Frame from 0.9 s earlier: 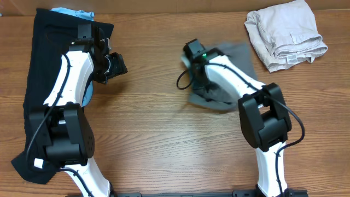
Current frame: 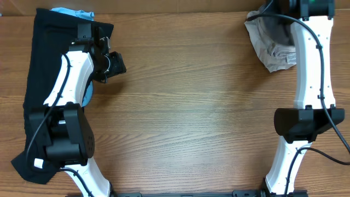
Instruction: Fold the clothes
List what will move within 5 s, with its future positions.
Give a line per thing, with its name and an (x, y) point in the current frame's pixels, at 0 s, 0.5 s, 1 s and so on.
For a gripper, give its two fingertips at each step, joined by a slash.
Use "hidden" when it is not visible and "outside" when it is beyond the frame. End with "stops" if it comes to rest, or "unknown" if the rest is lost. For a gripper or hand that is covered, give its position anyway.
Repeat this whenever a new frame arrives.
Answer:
folded grey shorts: (290, 19) (326, 7) (300, 20) (291, 27) (289, 30) stops
robot's right gripper: outside outside (289, 11)/(291, 11) (249, 30)/(274, 23) (231, 3)/outside (230, 9)/outside outside (247, 8)/outside (258, 76)/(293, 70) (249, 109)/(276, 107) (253, 110)/(279, 111)

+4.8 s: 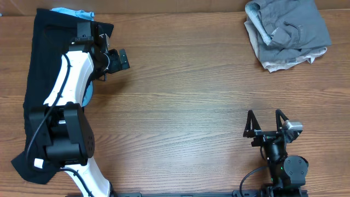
robot's left gripper: (106, 72)/(128, 64) (106, 72)/(128, 64) (106, 72)/(128, 64) (107, 56)/(133, 49) (100, 63)/(130, 67) (97, 103)/(128, 108) (98, 114)/(127, 118) stops

